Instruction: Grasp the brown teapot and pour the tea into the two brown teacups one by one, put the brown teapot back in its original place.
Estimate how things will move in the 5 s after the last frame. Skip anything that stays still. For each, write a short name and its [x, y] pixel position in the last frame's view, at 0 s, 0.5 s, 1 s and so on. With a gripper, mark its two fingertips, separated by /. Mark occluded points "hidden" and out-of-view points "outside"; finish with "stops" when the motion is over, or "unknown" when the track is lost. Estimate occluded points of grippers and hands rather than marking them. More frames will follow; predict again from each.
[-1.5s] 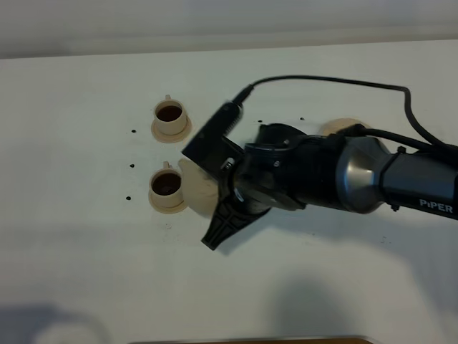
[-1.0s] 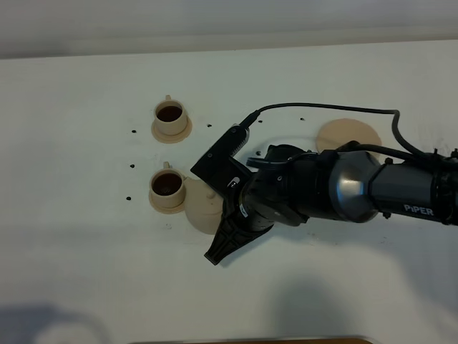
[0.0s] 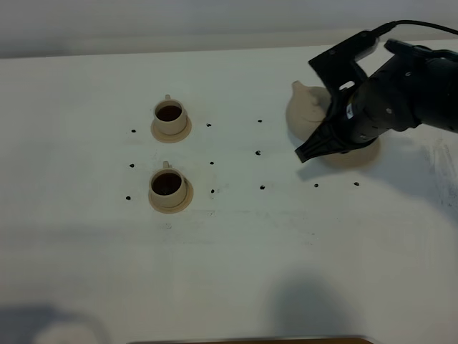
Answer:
brown teapot: [313, 116] [337, 123] [347, 131] [350, 135] stops
black robot gripper: [332, 139]/[339, 133] [353, 146]/[360, 141] [362, 154]/[369, 149] [363, 159]/[370, 154] [359, 161]/[373, 151] [364, 161]/[393, 143] [395, 140]/[421, 124] outside outside outside outside

